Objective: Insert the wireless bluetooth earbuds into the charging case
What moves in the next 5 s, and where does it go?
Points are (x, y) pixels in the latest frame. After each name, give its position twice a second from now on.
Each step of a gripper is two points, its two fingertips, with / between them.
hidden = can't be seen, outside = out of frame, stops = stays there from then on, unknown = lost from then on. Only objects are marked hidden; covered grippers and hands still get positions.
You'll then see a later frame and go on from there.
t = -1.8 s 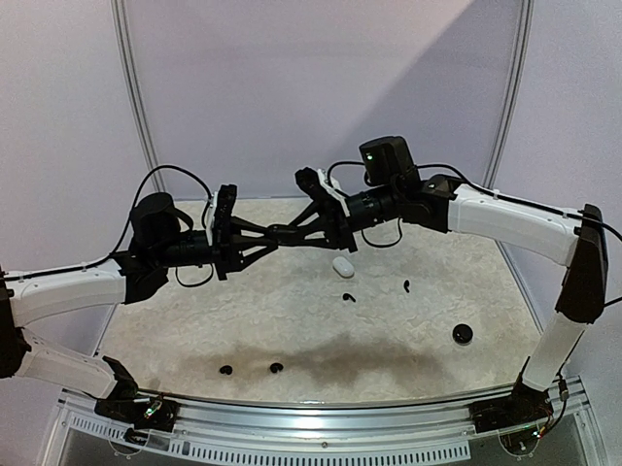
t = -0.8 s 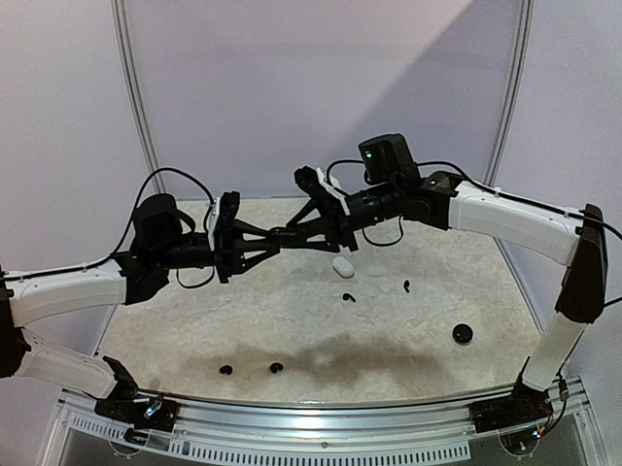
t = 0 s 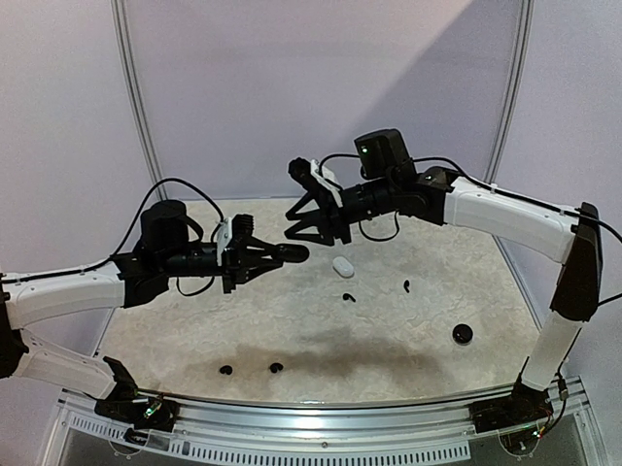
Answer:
black oval charging case: (291, 253) (290, 249) (289, 250) (288, 253) (287, 256) (287, 258) (286, 257) (282, 254) (246, 241) (215, 246) (205, 249)
robot's left gripper: (280, 252)/(281, 262) (279, 248)/(281, 257) (278, 249)/(280, 259) (277, 253)/(279, 264) (277, 256)/(278, 267) (277, 262)/(277, 273) (276, 262)/(278, 271) (272, 259)/(274, 266) (242, 246)/(246, 251) (204, 257)/(208, 262) (199, 257)/(203, 263)
robot's right gripper: (286, 236)/(287, 218) (293, 267)/(290, 224) (285, 259)/(290, 221) (288, 263)/(293, 225) (289, 264)/(294, 227) (288, 254)/(294, 218) (288, 251)/(293, 217) (286, 249)/(288, 212) (293, 222)/(302, 191) (266, 342)/(261, 310) (284, 372)/(275, 352)

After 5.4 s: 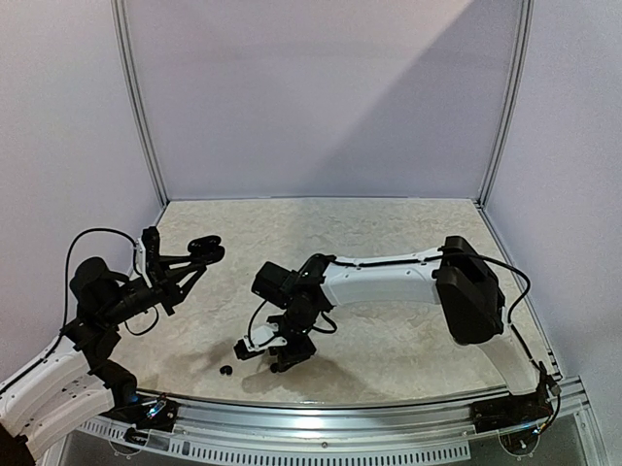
black oval charging case: (206, 250) (206, 250) (207, 249) (207, 250) (208, 251) (208, 251) (209, 251) (209, 251) (210, 254) (211, 255) (235, 263)
black clip earbud: (276, 368) (272, 365) (280, 352) (332, 322) (338, 324) (337, 320) (337, 320) (336, 321) (333, 327) (332, 324) (322, 244)
robot's left gripper: (200, 259)/(204, 265) (200, 259)/(204, 265) (200, 259)/(204, 265) (201, 260)/(205, 266) (201, 260)/(205, 266) (202, 260)/(206, 267) (202, 261)/(206, 267) (202, 261)/(206, 267) (203, 262)/(207, 268) (203, 263)/(207, 270) (226, 269)/(227, 278)
robot's right gripper: (281, 372)/(273, 356) (276, 367)/(273, 361) (286, 350)/(285, 345) (340, 325)/(342, 317) (337, 326)/(343, 304) (337, 295)/(343, 284) (340, 312)/(343, 305) (336, 319)/(340, 312) (332, 328)/(334, 323) (333, 328)/(334, 326) (323, 247)/(324, 243)

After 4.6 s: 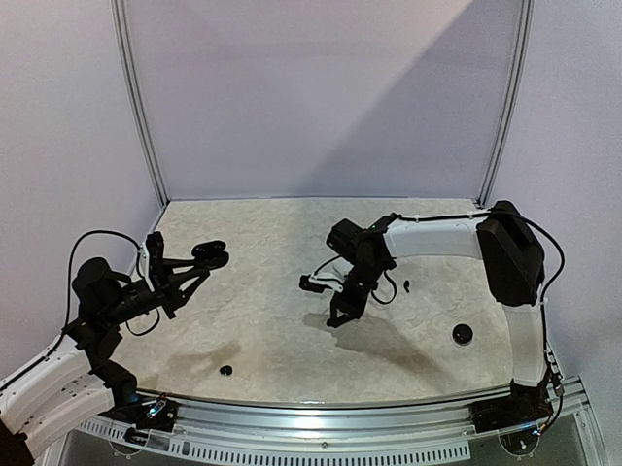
black oval charging case: (211, 255) (239, 264) (265, 272) (268, 271) (269, 269) (269, 267) (269, 265) (243, 253) (214, 240) (192, 234) (180, 235)
black clip earbud: (332, 323) (319, 239) (290, 260) (273, 268) hidden hidden hidden hidden hidden hidden hidden
robot's left gripper: (204, 264)/(208, 271) (232, 271)/(233, 280) (257, 276)/(257, 286) (259, 274)/(259, 285) (259, 271)/(260, 281) (259, 270)/(260, 280) (259, 268)/(260, 278) (255, 265)/(257, 274) (225, 248)/(229, 254) (178, 241)/(183, 245) (175, 246)/(180, 250)
robot's right gripper: (333, 324)/(334, 322) (321, 240)/(321, 237) (293, 261)/(292, 256) (284, 272)/(283, 267) (280, 273)/(278, 269) (281, 269)/(279, 262) (281, 272)/(278, 259) (276, 262)/(273, 243) (272, 239)/(272, 206) (227, 338)/(226, 313) (224, 391)/(220, 365)

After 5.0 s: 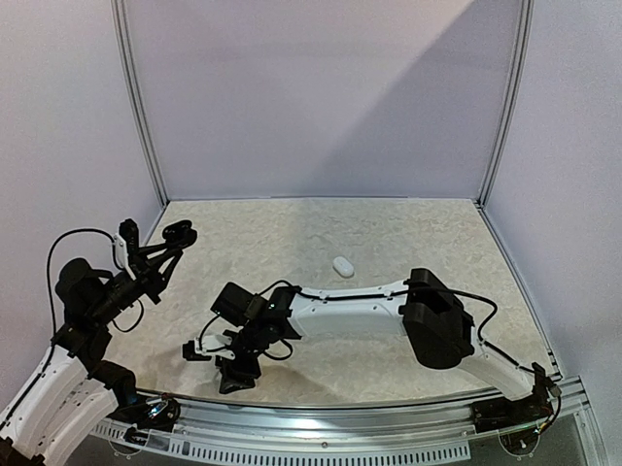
black clip earbud: (225, 370) (225, 370) (236, 369) (281, 358) (311, 351) (306, 353) (306, 353) (307, 354) (308, 355) (310, 356) (310, 350)
robot's right gripper: (223, 391)/(219, 365) (224, 377)/(222, 364) (237, 369)/(236, 363) (302, 351)/(302, 345) (314, 355)/(314, 334) (304, 321)/(306, 308) (295, 351)/(293, 341) (302, 351)/(300, 343) (307, 353)/(305, 345) (309, 355)/(308, 351) (312, 355)/(312, 354)

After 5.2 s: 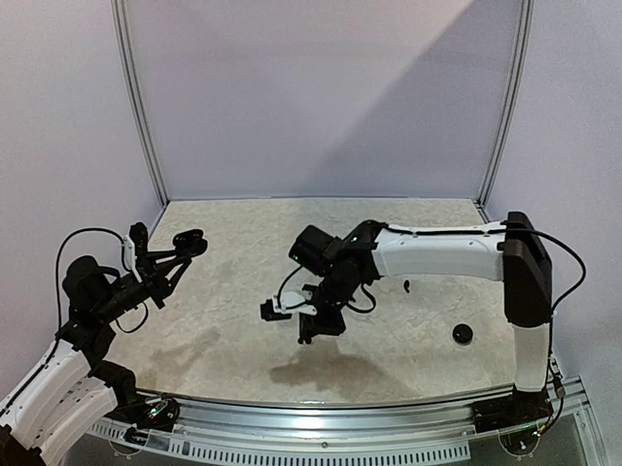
black oval charging case: (191, 244) (213, 263) (233, 263) (233, 260) stops
black clip earbud: (304, 340) (257, 239) (222, 244) (221, 251) (223, 255) hidden hidden hidden hidden hidden hidden
robot's left gripper: (185, 253)/(190, 258) (206, 269)/(208, 278) (226, 269)/(227, 279) (225, 264)/(227, 273) stops
robot's right gripper: (303, 337)/(303, 336) (257, 233)/(257, 231) (222, 241)/(222, 239) (222, 248)/(221, 247) (222, 255)/(222, 253) (226, 258)/(226, 256) (226, 260)/(226, 258) (226, 260)/(226, 259) (226, 263)/(225, 256) (226, 263)/(224, 252) (228, 268)/(226, 252)

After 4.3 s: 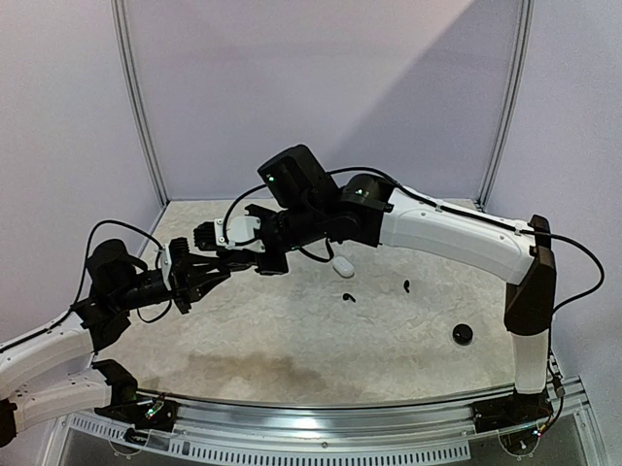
black oval charging case: (236, 257) (235, 258) (234, 259) (233, 259) (235, 260) (243, 275) (243, 270) (243, 270) (273, 237) (294, 258) (308, 280)
robot's left gripper: (226, 263)/(229, 273) (226, 262)/(229, 272) (225, 260)/(228, 268) (225, 263)/(228, 271) (226, 266)/(229, 275) (233, 274)/(236, 283) (233, 271)/(236, 280) (234, 269)/(236, 278) (225, 248)/(241, 285) (218, 260)/(239, 291) (216, 262)/(238, 292)
robot's right gripper: (226, 264)/(225, 253) (227, 266)/(225, 252) (228, 272)/(225, 249) (226, 270)/(223, 241) (230, 209)/(239, 184) (241, 263)/(245, 239) (264, 266)/(267, 217) (247, 280)/(246, 264) (271, 250)/(273, 242) (326, 254)/(331, 251) (309, 284)/(314, 283)

